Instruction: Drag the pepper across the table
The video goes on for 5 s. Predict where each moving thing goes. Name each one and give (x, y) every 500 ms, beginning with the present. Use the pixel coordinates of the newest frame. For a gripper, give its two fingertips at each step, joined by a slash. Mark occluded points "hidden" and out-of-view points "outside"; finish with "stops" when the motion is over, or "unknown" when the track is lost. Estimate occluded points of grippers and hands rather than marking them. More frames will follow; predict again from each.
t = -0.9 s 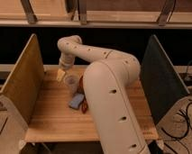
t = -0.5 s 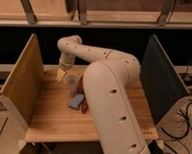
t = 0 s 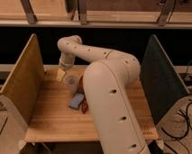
robot's right gripper: (59, 82)/(68, 70) (59, 82)/(68, 70) (59, 82)/(68, 70) (59, 77)/(72, 67) (66, 76)/(83, 71) (69, 90)/(89, 85) (70, 97)/(90, 91) (69, 101)/(89, 96) (69, 104)/(88, 101) (69, 105)/(88, 102) (72, 108)/(91, 106)

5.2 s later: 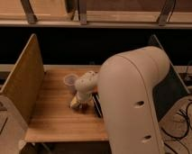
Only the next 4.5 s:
red pepper: (85, 104) (85, 104) (85, 104) (85, 105) (89, 103) (88, 104) (86, 105) (83, 107) (80, 111) (73, 116)
blue sponge: (76, 101) (76, 101) (76, 101) (76, 101) (76, 102) (76, 101) (75, 101) (74, 102) (72, 102) hidden
black can: (99, 106) (103, 106) (105, 107) hidden hidden hidden hidden hidden hidden hidden
robot's right gripper: (73, 107)/(92, 105) (77, 108)/(96, 107) (80, 108)/(98, 107) (83, 107)/(101, 107) (84, 108)/(94, 108) (88, 108)/(89, 108) (85, 108)/(86, 108) (82, 111)/(83, 111) (80, 116)/(81, 115) (72, 120)/(73, 120)

